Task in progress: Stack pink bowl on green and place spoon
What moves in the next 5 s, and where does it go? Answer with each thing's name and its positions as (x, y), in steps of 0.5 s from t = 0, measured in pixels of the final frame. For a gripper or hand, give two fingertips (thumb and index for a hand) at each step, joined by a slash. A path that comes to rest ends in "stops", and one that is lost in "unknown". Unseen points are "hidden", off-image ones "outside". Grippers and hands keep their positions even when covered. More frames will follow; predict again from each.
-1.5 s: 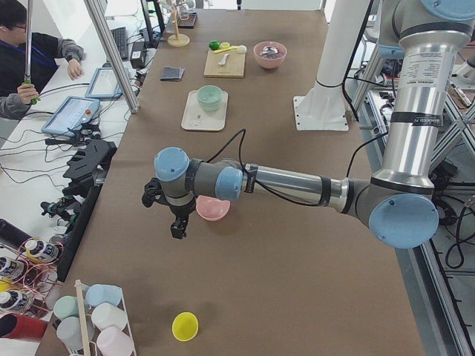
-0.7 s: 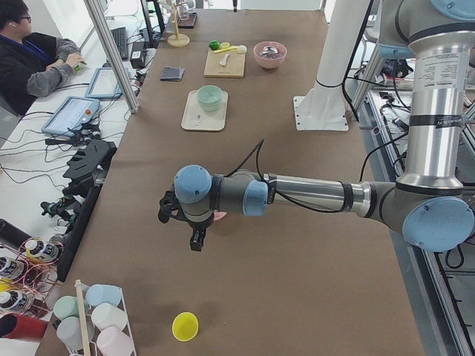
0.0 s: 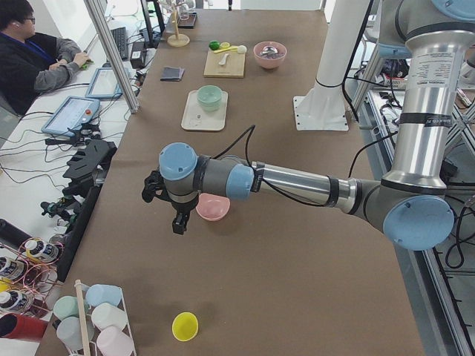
small pink bowl: (213, 208) (213, 208) (213, 208) (213, 208) hidden hidden hidden hidden hidden hidden (207, 85)
reacher tool with green handle: (91, 49) (88, 42) (85, 36) (82, 29) (82, 29) (85, 31) (92, 39) (95, 45) (98, 50) stops
hand on the left: (85, 53)/(90, 59) (80, 51)/(84, 56) (75, 49)/(79, 54) (69, 46)/(74, 52) (69, 46)/(73, 51) (72, 47)/(76, 53) (84, 51)/(89, 57) (88, 54)/(93, 58) (91, 56)/(97, 60) (78, 54)/(83, 59) (62, 53)/(66, 58)
hand on the right: (53, 65)/(50, 69) (64, 50)/(63, 54) (74, 35)/(76, 40) (84, 21)/(89, 25) (85, 20)/(90, 24) (87, 21)/(92, 24) (88, 25)/(94, 25) (73, 41)/(75, 44) (57, 57)/(56, 64) (55, 66)/(54, 74) (59, 70)/(60, 78)
robot's left gripper: (184, 229)/(193, 203) (181, 228)/(191, 203) (180, 226)/(190, 202) (193, 226)/(202, 203) (199, 235)/(206, 214) (205, 231)/(211, 213) (208, 217)/(208, 215) (195, 180)/(195, 179) (194, 129)/(194, 128) (207, 101)/(207, 100) (207, 94)/(207, 94)
robot's right gripper: (230, 11)/(230, 5) (231, 11)/(230, 5) (231, 12)/(230, 6) (232, 24)/(231, 17) (231, 30)/(230, 24) stops

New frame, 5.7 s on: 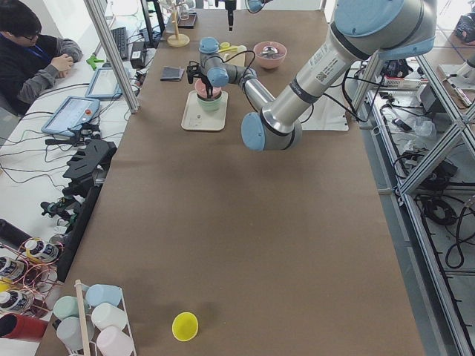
robot's left gripper: (209, 99)/(209, 98) (209, 101)/(209, 101) (209, 102)/(209, 102) (210, 103)/(210, 102) (211, 103)/(211, 102) (211, 104)/(211, 99) (204, 109)/(205, 94) (186, 146)/(191, 128) (174, 206)/(186, 186) (173, 222)/(187, 202) (174, 224)/(187, 203)
robot's right gripper: (230, 31)/(229, 24) (230, 31)/(229, 24) (230, 31)/(229, 24) (230, 31)/(229, 24) (230, 31)/(229, 24) (230, 31)/(229, 24) (228, 31)/(228, 24) (222, 35)/(221, 29) (217, 47)/(211, 39) (223, 50)/(213, 43) (230, 56)/(219, 52)

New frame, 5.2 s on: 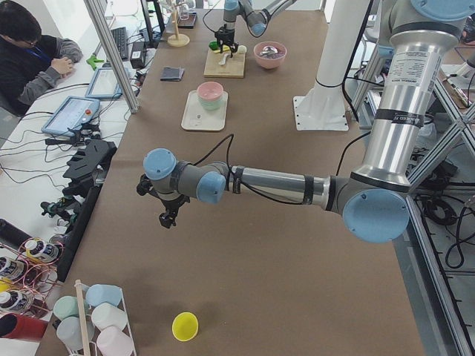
white spoon: (223, 59) (223, 59) (222, 59) (219, 61) (214, 67) (210, 76) (212, 81) (213, 86) (215, 92) stops
robot's left gripper: (174, 224)/(187, 203) (175, 225)/(188, 204) (175, 225)/(188, 204) (175, 225)/(188, 204) (175, 225)/(188, 204) (175, 225)/(188, 204) (176, 227)/(188, 206) (176, 227)/(188, 206) (176, 227)/(189, 206) (180, 237)/(191, 214) (184, 249)/(194, 224)
robot's right gripper: (230, 57)/(220, 53) (227, 58)/(222, 56) (226, 58)/(223, 57) (224, 60)/(222, 59) (220, 67)/(219, 66) (219, 75)/(219, 74) (216, 85)/(216, 83) (217, 89)/(217, 87) (216, 90)/(215, 84) (212, 83)/(210, 72) (199, 52)/(200, 43)

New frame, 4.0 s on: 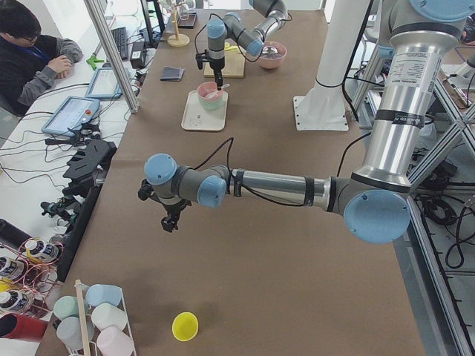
robot's left gripper: (176, 227)/(189, 206) (181, 237)/(191, 215) (186, 251)/(195, 225) (217, 261)/(224, 234) (229, 265)/(235, 237) (220, 259)/(227, 232) stops
robot's right gripper: (216, 90)/(215, 84) (211, 81)/(209, 71) (199, 49)/(199, 41) (201, 22)/(203, 15) (216, 10)/(217, 3) (233, 7)/(234, 0) (237, 6)/outside stops

